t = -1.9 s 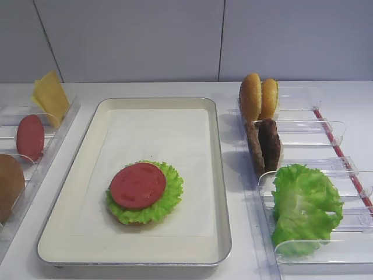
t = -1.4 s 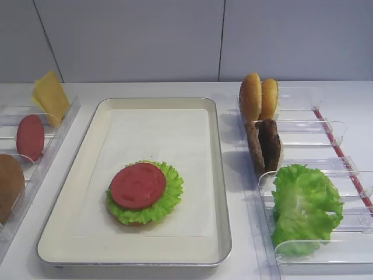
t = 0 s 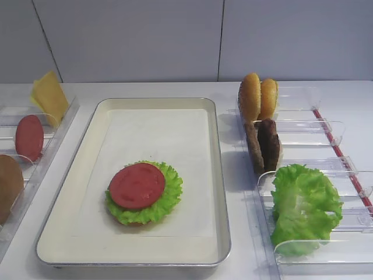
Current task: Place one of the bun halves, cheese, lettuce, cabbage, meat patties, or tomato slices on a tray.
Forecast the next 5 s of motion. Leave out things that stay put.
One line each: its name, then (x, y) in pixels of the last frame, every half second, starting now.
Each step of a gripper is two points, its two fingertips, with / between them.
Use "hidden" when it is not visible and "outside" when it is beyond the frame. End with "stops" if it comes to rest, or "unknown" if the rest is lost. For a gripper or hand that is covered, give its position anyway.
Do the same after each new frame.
brown meat patty: (255, 149) (255, 149) (255, 149) (255, 149) (255, 149) (255, 149) (255, 149) (257, 148) (258, 147) (252, 138) (242, 122)
robot's right gripper: outside (326, 155)/(346, 132) (258, 137)/(280, 118) (246, 121)/(277, 114) (231, 135)/(260, 129) (231, 140)/(259, 134) (232, 144)/(257, 139) (246, 139)/(258, 137) (249, 139)/(258, 137) (251, 131)/(260, 129) (232, 115)/(241, 113)

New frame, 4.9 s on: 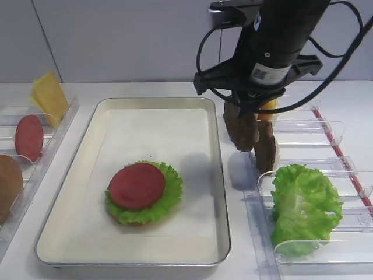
brown meat patty: (241, 123) (246, 113) (219, 116) (185, 113) (153, 120) (128, 142) (130, 164) (128, 176) (132, 178) (133, 183) (134, 183)
robot's right gripper: (236, 113)/(244, 111) (240, 101)/(250, 98) (217, 108)/(227, 107) (193, 87)/(202, 89) (137, 106)/(143, 111) (138, 126)/(142, 131) (135, 156)/(140, 161) (139, 160)/(144, 164) (141, 161)/(145, 165) (142, 168)/(147, 172) (140, 167)/(148, 173)

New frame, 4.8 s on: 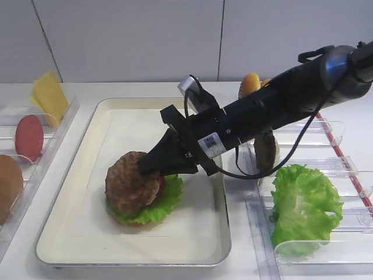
brown meat patty: (133, 183) (136, 184) (138, 186) stops
robot's right gripper: (142, 168)/(147, 172) (139, 162)/(152, 172) (147, 166)/(160, 175) (155, 163)/(170, 168) (170, 139)/(186, 141) (220, 90)/(237, 83) (300, 72)/(325, 60) outside outside outside outside

